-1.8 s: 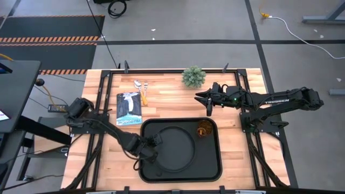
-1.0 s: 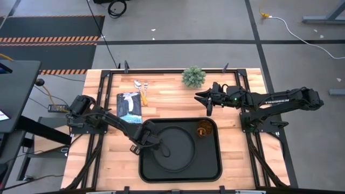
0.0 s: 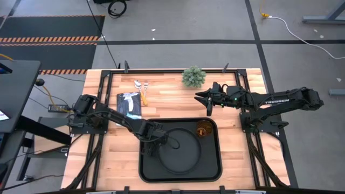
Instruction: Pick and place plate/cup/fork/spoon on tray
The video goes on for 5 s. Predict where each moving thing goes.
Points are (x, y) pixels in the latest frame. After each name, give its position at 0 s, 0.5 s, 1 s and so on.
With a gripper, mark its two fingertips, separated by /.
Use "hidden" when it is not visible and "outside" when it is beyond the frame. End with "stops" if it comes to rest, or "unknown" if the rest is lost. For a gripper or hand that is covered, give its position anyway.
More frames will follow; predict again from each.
robot's left gripper: (158, 142)/(157, 145) (161, 142)/(160, 146) (156, 135)/(155, 138) (152, 129)/(151, 133) (150, 124)/(149, 128) (148, 117)/(148, 121) (152, 112)/(152, 116) (151, 109)/(151, 113) (149, 109)/(150, 113) (144, 104)/(145, 108) (142, 106)/(143, 110)
robot's right gripper: (194, 98)/(196, 94) (194, 98)/(196, 94) (195, 98)/(196, 94) (195, 98)/(196, 94) (190, 98)/(191, 95) (189, 97)/(190, 94) (189, 97)/(190, 93) (188, 100)/(190, 96) (189, 109)/(190, 105) (188, 110)/(190, 106) (182, 108)/(183, 104)

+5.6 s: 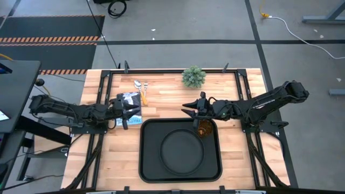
round black plate: (182, 152) (182, 152) (182, 152) (182, 152) (182, 152) (182, 152) (183, 152) (185, 153) (187, 154) (189, 156) (189, 156)
robot's left gripper: (139, 106)/(140, 110) (140, 107)/(140, 111) (143, 115)/(144, 118) stops
robot's right gripper: (182, 110)/(183, 105) (181, 108)/(183, 104) (181, 108)/(182, 104) (172, 128)/(172, 123) (167, 145)/(168, 141) (158, 149)/(158, 145) (157, 149)/(158, 145) (161, 151)/(161, 147) (162, 152)/(163, 148) (164, 153)/(165, 149) (159, 142)/(160, 137)

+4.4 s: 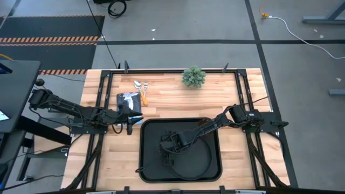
robot's left gripper: (143, 114)/(144, 118) (143, 114)/(144, 118) (143, 113)/(144, 118) (143, 114)/(144, 118) (143, 113)/(144, 117) (144, 111)/(145, 115) (147, 111)/(149, 115) (152, 105)/(155, 108) (149, 99)/(152, 101) (147, 96)/(151, 98) (146, 92)/(150, 94)
robot's right gripper: (164, 153)/(165, 149) (160, 144)/(160, 140) (164, 129)/(165, 124) (171, 125)/(173, 120) (181, 117)/(183, 112) (189, 111)/(191, 107) (190, 108)/(191, 103) (190, 105)/(191, 101) stops

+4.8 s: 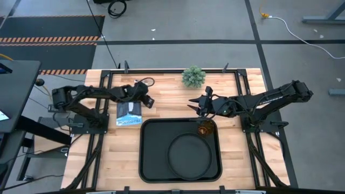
fork with orange handle: (145, 94) (145, 94) (145, 94) (145, 94) (145, 94) (146, 94) (148, 92) (152, 93) (157, 96) (163, 99) (164, 106)
robot's left gripper: (147, 96)/(151, 98) (145, 90)/(150, 92) (146, 91)/(150, 93) (144, 88)/(147, 90) (143, 89)/(146, 91) (144, 91)/(146, 92) (146, 91)/(147, 92) (157, 89)/(157, 89) (160, 93)/(160, 93) (166, 95)/(166, 95) (169, 105)/(170, 105)

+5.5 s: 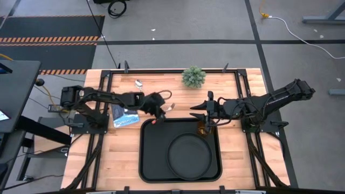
fork with orange handle: (163, 114) (163, 120) (163, 120) (164, 122) (165, 126) (170, 132) (171, 137) (166, 144) (161, 151) (162, 152) (164, 151)
robot's left gripper: (166, 112)/(166, 112) (165, 120)/(165, 120) (164, 120)/(165, 120) (165, 121)/(166, 122) (167, 125)/(167, 125) (171, 128)/(171, 128) (173, 133)/(173, 133) (162, 144)/(163, 144) (162, 148)/(162, 148) (164, 149)/(165, 149) (166, 149)/(167, 149)

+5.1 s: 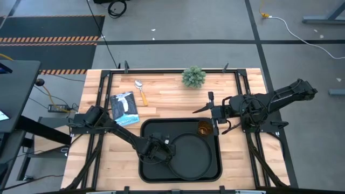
robot's left gripper: (166, 148)/(168, 148) (163, 146)/(167, 146) (163, 138)/(167, 139) (165, 126)/(169, 127) (165, 117)/(169, 119) (165, 112)/(168, 115) (165, 99)/(168, 103) (159, 96)/(161, 99) (153, 94)/(155, 97) (152, 98)/(154, 99) (147, 94)/(150, 95)
robot's right gripper: (194, 119)/(193, 113) (194, 119)/(193, 114) (194, 119)/(193, 114) (192, 117)/(192, 112) (195, 114)/(194, 109) (196, 105)/(196, 100) (196, 91)/(198, 87) (196, 92)/(198, 88) (196, 92)/(198, 88) (196, 92)/(197, 87) (195, 95)/(196, 90)

